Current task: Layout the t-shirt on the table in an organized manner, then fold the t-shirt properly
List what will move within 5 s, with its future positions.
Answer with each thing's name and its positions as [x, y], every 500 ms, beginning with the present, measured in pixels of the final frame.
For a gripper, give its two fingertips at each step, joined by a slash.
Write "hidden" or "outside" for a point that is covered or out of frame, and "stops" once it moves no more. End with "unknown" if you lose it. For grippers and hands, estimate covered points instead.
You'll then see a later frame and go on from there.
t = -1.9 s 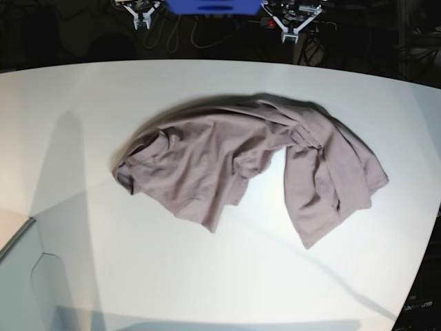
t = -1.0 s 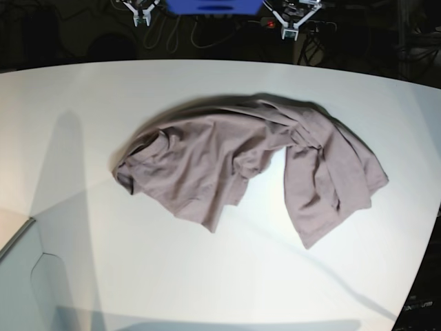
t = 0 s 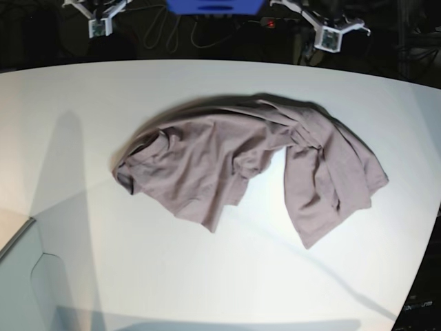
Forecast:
mauve t-shirt: [254, 161] [254, 161] [254, 161] [254, 161] [254, 161] [254, 161] [254, 161] [264, 171] [277, 159] stops
robot's left gripper: [307, 52]/[307, 52] [331, 126]/[314, 124] [373, 185]/[343, 190] [368, 180]/[342, 188] [350, 182]/[335, 186] [348, 181]/[329, 186] [350, 179]/[349, 179] [414, 160]/[413, 160] [403, 109]/[402, 109] [397, 104]/[397, 104] [395, 102]/[392, 104]
robot's right gripper: [116, 25]/[115, 25] [101, 69]/[100, 69] [103, 81]/[102, 81] [101, 86]/[100, 86] [101, 81]/[100, 81] [102, 81]/[101, 81] [102, 76]/[100, 76] [102, 82]/[101, 82] [143, 100]/[142, 101] [161, 133]/[139, 142] [163, 179]/[142, 187]

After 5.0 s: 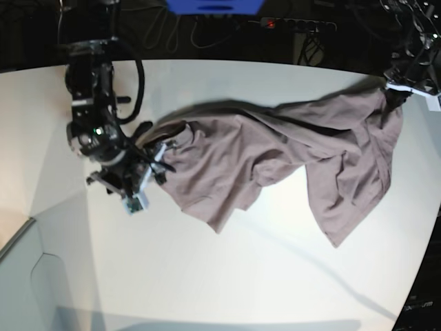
mauve t-shirt: [278, 159] [278, 159] [279, 158] [276, 156] [270, 153] [260, 162] [249, 201] [235, 180] [230, 167] [228, 161] [227, 160]
robot's left gripper: [395, 102]/[392, 104] [430, 127]/[406, 140] [388, 182]/[357, 187] [316, 200]/[287, 204] [316, 194]/[287, 200] [313, 195]/[312, 195] [370, 272]/[369, 272] [361, 228]/[360, 228] [334, 134]/[333, 134] [341, 123]/[333, 125] [370, 153]/[354, 160]
robot's right gripper: [163, 179]/[142, 187] [184, 188]/[165, 196] [185, 185]/[171, 191] [173, 176]/[171, 177] [161, 171]/[160, 172] [161, 184]/[159, 185] [94, 249]/[92, 249] [78, 204]/[76, 204] [101, 141]/[99, 141] [63, 144]/[50, 144] [63, 148]/[49, 148]

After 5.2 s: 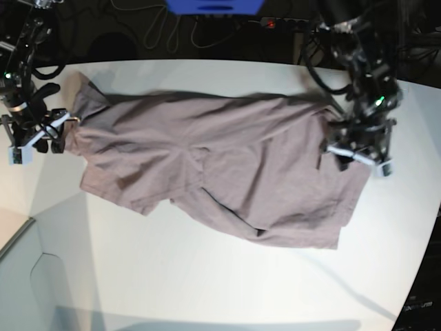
mauve t-shirt: [227, 160] [227, 160] [227, 160] [227, 160] [228, 160] [229, 159] [229, 159] [226, 163] [220, 168] [207, 185] [189, 239]
robot's left gripper: [357, 160]/[340, 167] [327, 168]/[310, 172] [325, 160]/[315, 162] [346, 166]/[345, 166] [371, 136]/[370, 136] [385, 123]/[384, 123] [375, 115]/[375, 116] [379, 127]/[379, 127] [396, 140]/[395, 141] [407, 182]/[406, 183] outside
robot's right gripper: [62, 150]/[48, 150] [62, 149]/[48, 148] [61, 158]/[47, 157] [65, 158]/[51, 158] [103, 187]/[84, 192] [134, 191]/[115, 196] [140, 183]/[124, 188] [131, 197]/[130, 198] [55, 174]/[53, 175] [33, 183]/[31, 184] outside

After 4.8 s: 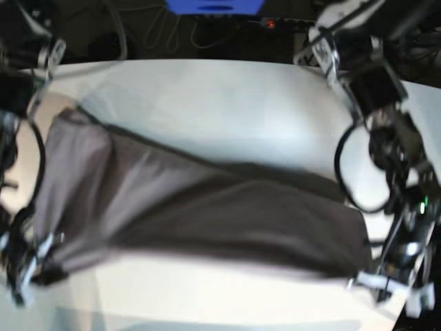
mauve t-shirt: [186, 210] [193, 283] [205, 274] [212, 222] [216, 182] [219, 173] [219, 186] [218, 187] stops
robot's left gripper: [381, 293]/[380, 293] outside [381, 325]/[380, 325] [368, 148]/[367, 148] [396, 116]/[396, 116] [399, 106]/[399, 107] [392, 175]/[391, 175] [372, 199]/[371, 199] [373, 199]/[373, 199] [385, 197]/[385, 197] [380, 201]/[380, 201]
robot's right gripper: [47, 276]/[46, 276] outside [25, 290]/[23, 291] [76, 145]/[74, 145] [84, 89]/[83, 89] [83, 82]/[82, 83] [80, 151]/[78, 151] [90, 174]/[89, 175] [97, 184]/[96, 185] [95, 192]/[94, 192] [97, 202]/[95, 202]

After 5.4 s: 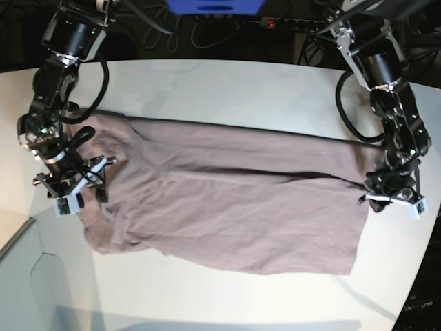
robot's left gripper: [386, 202]/[376, 208] [392, 172]/[382, 179] [386, 154]/[377, 160] [399, 140]/[386, 150] [387, 148]/[377, 154] [383, 145]/[382, 145] [384, 140]/[383, 141] stops
robot's right gripper: [105, 199]/[84, 203] [98, 170]/[75, 176] [83, 140]/[61, 144] [84, 126]/[63, 129] [81, 128]/[60, 131] [81, 128]/[60, 131] [83, 120]/[63, 123] [84, 123]/[63, 126] [86, 125]/[66, 128] [92, 129]/[72, 131] [82, 129]/[80, 130]

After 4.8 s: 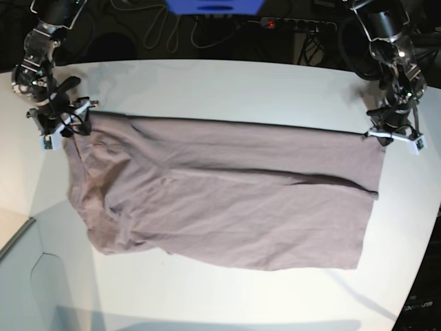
mauve t-shirt: [221, 188] [223, 186] [224, 173] [226, 160] [227, 152] [227, 149] [228, 146] [229, 143] stops
robot's left gripper: [385, 140]/[384, 141] [386, 132]/[386, 132] [389, 118]/[388, 118] [390, 106]/[389, 107] [389, 98]/[389, 98] [390, 95]/[389, 96] [391, 88]/[390, 88] [391, 83]/[391, 84] [391, 84]/[390, 84] [392, 85]/[389, 87] [399, 87]/[390, 91]
robot's right gripper: [89, 129]/[74, 130] [81, 129]/[80, 129] [78, 112]/[76, 112] [78, 101]/[76, 101] [82, 90]/[81, 90] [82, 86]/[81, 87] [81, 82]/[80, 83] [83, 77]/[81, 77] [83, 77]/[82, 77] [84, 78]/[83, 78] [81, 85]/[68, 86]

